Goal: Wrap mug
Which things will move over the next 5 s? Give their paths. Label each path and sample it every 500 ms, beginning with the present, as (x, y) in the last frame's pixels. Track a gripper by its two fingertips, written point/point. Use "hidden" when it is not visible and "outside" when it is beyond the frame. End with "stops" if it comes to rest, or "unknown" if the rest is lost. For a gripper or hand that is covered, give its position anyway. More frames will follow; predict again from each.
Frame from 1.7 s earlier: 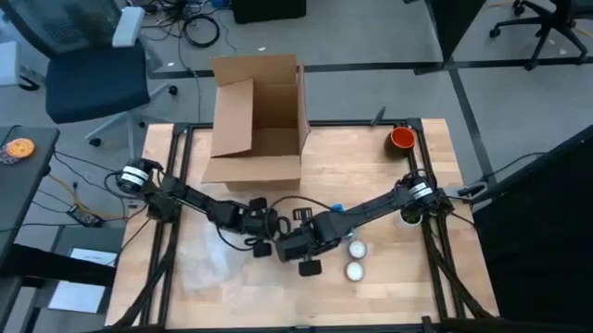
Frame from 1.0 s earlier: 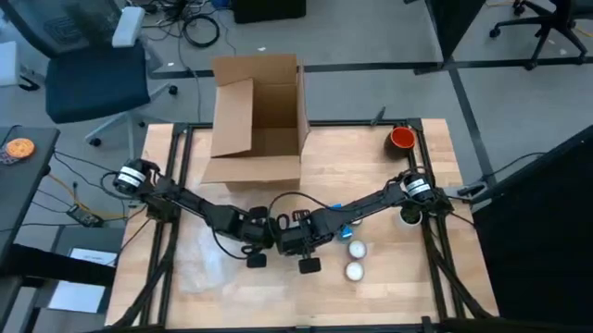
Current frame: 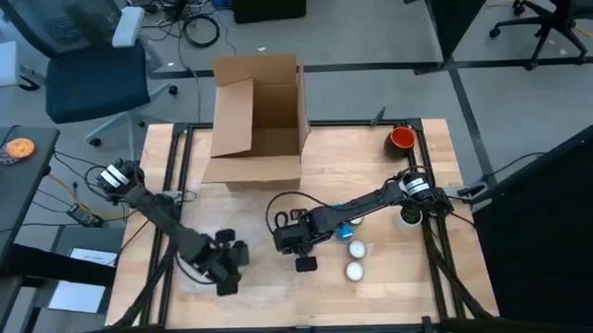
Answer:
left gripper: (244, 268)/(245, 251) (221, 288)/(220, 270) (229, 288)/(225, 273) (244, 282)/(238, 273) (276, 260)/(272, 254) (296, 246)/(293, 242) (296, 246)/(294, 242) (296, 247)/(294, 243) (297, 247)/(295, 242) (301, 253)/(297, 239) (282, 267)/(284, 250)

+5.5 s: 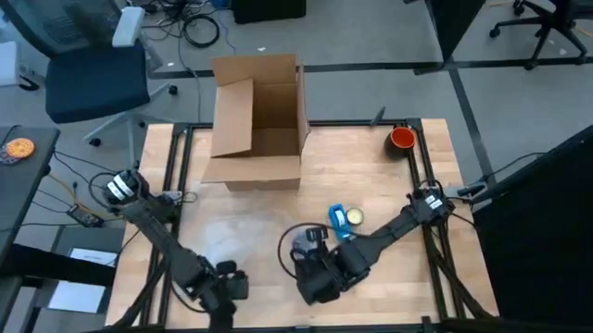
bubble wrap sheet: (271, 255) (270, 255) (269, 255) (270, 253) (273, 250) (276, 246) (280, 244) (282, 243) (278, 243) stops
left gripper: (243, 296)/(243, 278) (247, 296)/(246, 282) (251, 295)/(249, 285) (262, 286)/(260, 278) (278, 270)/(276, 265) (294, 255)/(292, 251) (306, 248)/(304, 244) (310, 257)/(309, 245) (273, 276)/(274, 261) (234, 273)/(232, 260) (229, 257)/(224, 245)
right gripper: (300, 259)/(304, 256) (300, 260)/(304, 257) (300, 261)/(304, 258) (302, 265)/(306, 262) (306, 271)/(309, 268) (309, 278)/(313, 274) (306, 278)/(312, 272) (303, 271)/(312, 263) (302, 260)/(311, 254) (303, 256)/(307, 253) (303, 255)/(307, 253)

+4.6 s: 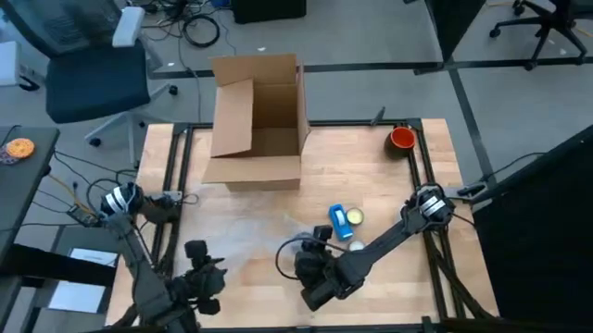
bubble wrap sheet: (275, 243) (275, 243) (275, 243) (276, 243) (278, 242) (279, 241) (282, 237) (282, 236) (284, 237) (287, 238) (288, 239)
left gripper: (227, 271)/(223, 259) (229, 254)/(224, 241) (233, 244)/(226, 233) (239, 239)/(234, 231) (246, 235)/(242, 229) (253, 228)/(250, 224) (261, 212)/(257, 209) (260, 216)/(256, 213) (266, 224)/(263, 221) (274, 232)/(273, 228) (276, 239)/(276, 235)
right gripper: (303, 255)/(307, 253) (303, 255)/(307, 253) (304, 256)/(308, 253) (306, 253)/(311, 250) (307, 249)/(313, 245) (307, 253)/(314, 248) (302, 287)/(311, 279) (294, 250)/(304, 241) (289, 236)/(298, 228) (283, 232)/(291, 225) (279, 230)/(287, 223)

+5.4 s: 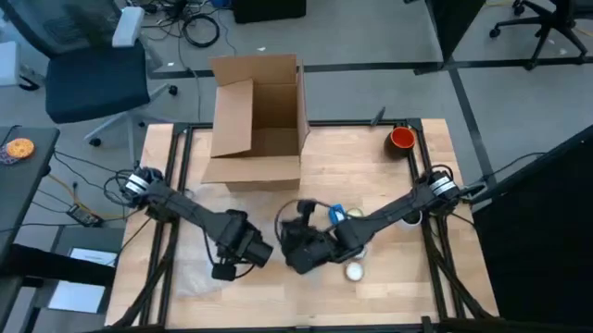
bubble wrap sheet: (284, 239) (282, 237) (282, 236) (282, 236) (283, 236) (290, 234) (296, 232) (293, 235) stops
left gripper: (258, 242)/(258, 239) (257, 244)/(258, 240) (256, 244)/(257, 240) (256, 245)/(257, 241) (263, 244)/(263, 240) (276, 230)/(276, 226) (282, 218)/(281, 215) (276, 235)/(276, 231) (268, 240)/(268, 237) stops
right gripper: (279, 231)/(288, 224) (271, 231)/(284, 225) (283, 224)/(293, 221) (289, 220)/(296, 217) (300, 228)/(306, 225) (311, 243)/(319, 239) (306, 247)/(314, 241) (294, 234)/(299, 223) (288, 226)/(292, 216) (300, 244)/(306, 238) (307, 256)/(311, 251)

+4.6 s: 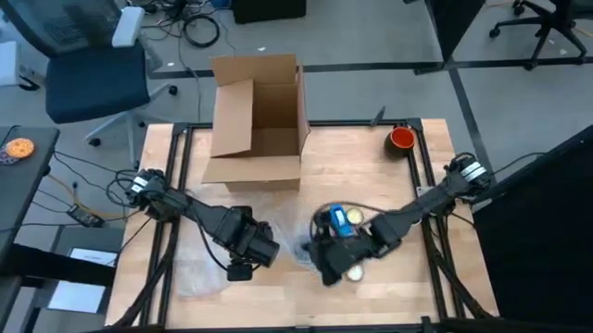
left gripper: (268, 240)/(268, 237) (268, 240)/(268, 237) (274, 232)/(273, 228) (280, 223)/(278, 219) (285, 214)/(284, 210) (284, 217)/(282, 214) (277, 236)/(277, 232) (276, 251)/(277, 247) (284, 255)/(286, 249) (290, 256)/(294, 248) (292, 253)/(295, 247)
right gripper: (302, 248)/(309, 242) (308, 258)/(311, 253) (310, 259)/(313, 255) (312, 261)/(315, 256) (314, 262)/(317, 257) (308, 246)/(310, 241) (302, 232)/(303, 227) (299, 227)/(299, 222) (296, 228)/(297, 223) (297, 228)/(298, 223) (291, 228)/(291, 221)

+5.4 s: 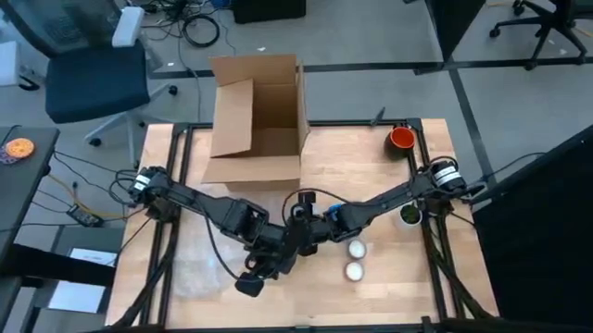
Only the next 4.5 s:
bubble wrap sheet: (288, 226) (288, 226) (297, 226) (305, 226) (312, 224) (316, 222) (313, 219) (312, 221) stops
open cardboard box: (259, 124) (259, 124) (259, 124) (259, 120) (260, 117) (263, 117) (262, 110) (260, 113) (254, 119) (250, 122)
left gripper: (293, 252)/(296, 247) (293, 251)/(296, 247) (310, 224)/(311, 220) (320, 211)/(321, 207) (328, 200)/(329, 196) (335, 203)/(335, 199) (339, 191)/(339, 188) (329, 203)/(331, 194) (309, 221)/(315, 209) (305, 233)/(309, 219)
right gripper: (286, 228)/(286, 220) (288, 227)/(287, 217) (298, 214)/(298, 208) (306, 211)/(306, 206) (323, 206)/(323, 201) (335, 208)/(336, 203) (335, 219)/(336, 215) (320, 219)/(322, 214) (318, 223)/(319, 218) (317, 225)/(318, 220)

